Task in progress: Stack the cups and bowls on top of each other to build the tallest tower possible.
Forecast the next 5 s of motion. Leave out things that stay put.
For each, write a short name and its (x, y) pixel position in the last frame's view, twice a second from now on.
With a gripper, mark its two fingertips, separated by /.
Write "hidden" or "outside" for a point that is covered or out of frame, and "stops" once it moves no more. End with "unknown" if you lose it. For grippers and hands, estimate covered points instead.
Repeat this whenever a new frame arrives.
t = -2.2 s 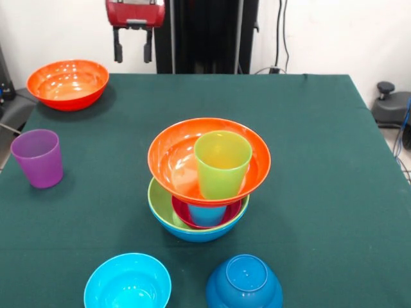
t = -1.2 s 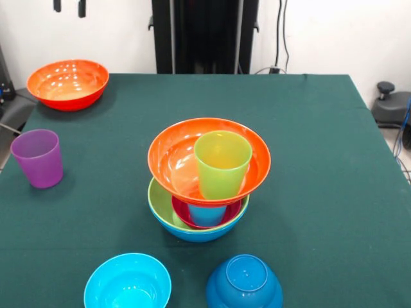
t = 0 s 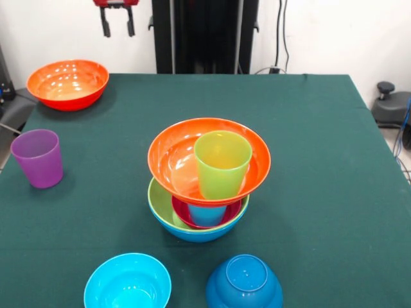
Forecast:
gripper: (134, 35)/(116, 35) (146, 37)/(130, 39) (140, 38)/(123, 39) (134, 40)/(117, 41) (121, 46)/(103, 47) (112, 50)/(94, 51) (118, 63)/(100, 64) (127, 66)/(109, 68) (124, 65)/(107, 66) (121, 64)/(103, 65) (118, 66)/(101, 68)

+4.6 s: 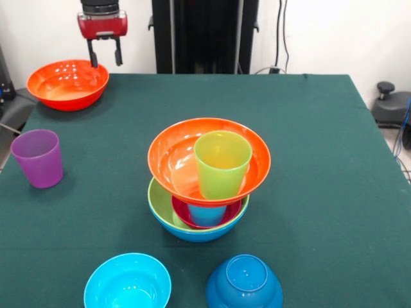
gripper: (121, 64)/(103, 66) (117, 66)/(100, 68) (107, 64)/(89, 65) (114, 72)/(95, 71) (119, 63)/(102, 62) (118, 53)/(101, 52) (127, 49)/(111, 49) (138, 44)/(123, 47) (136, 50)/(121, 54) (134, 56)/(119, 60) (130, 53)/(115, 57)

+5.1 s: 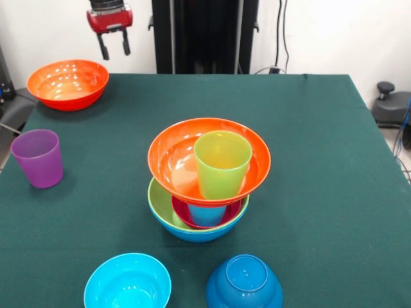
gripper: (127, 52)/(112, 56) (112, 46)/(95, 48) (112, 49)/(95, 50) (116, 48)/(100, 50) (123, 43)/(108, 46) (125, 44)/(110, 47) (118, 26)/(103, 27) outside outside outside outside

